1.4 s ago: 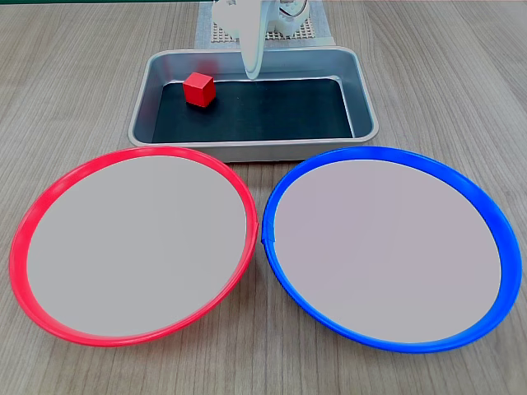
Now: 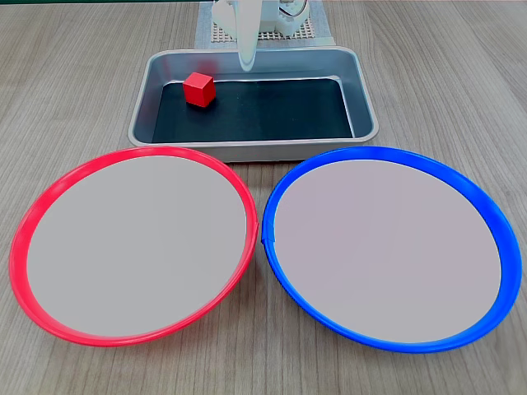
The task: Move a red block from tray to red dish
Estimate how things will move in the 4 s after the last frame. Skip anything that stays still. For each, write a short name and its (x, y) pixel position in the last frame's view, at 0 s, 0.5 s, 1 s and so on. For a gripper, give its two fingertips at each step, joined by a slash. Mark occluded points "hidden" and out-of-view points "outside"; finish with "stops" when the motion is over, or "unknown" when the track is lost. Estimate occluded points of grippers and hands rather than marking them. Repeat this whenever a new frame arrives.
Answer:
red block: (199, 90) (199, 90) (197, 89) (184, 81) (139, 77) (142, 212) (143, 267) stops
white robot gripper: (247, 70)/(247, 65) (205, 66)/(225, 72) (174, 72)/(208, 85) (178, 80)/(197, 93) (148, 72)/(144, 70) (148, 117)/(147, 115) (177, 119)/(177, 116) (226, 94)/(224, 89) (255, 78)/(253, 72)

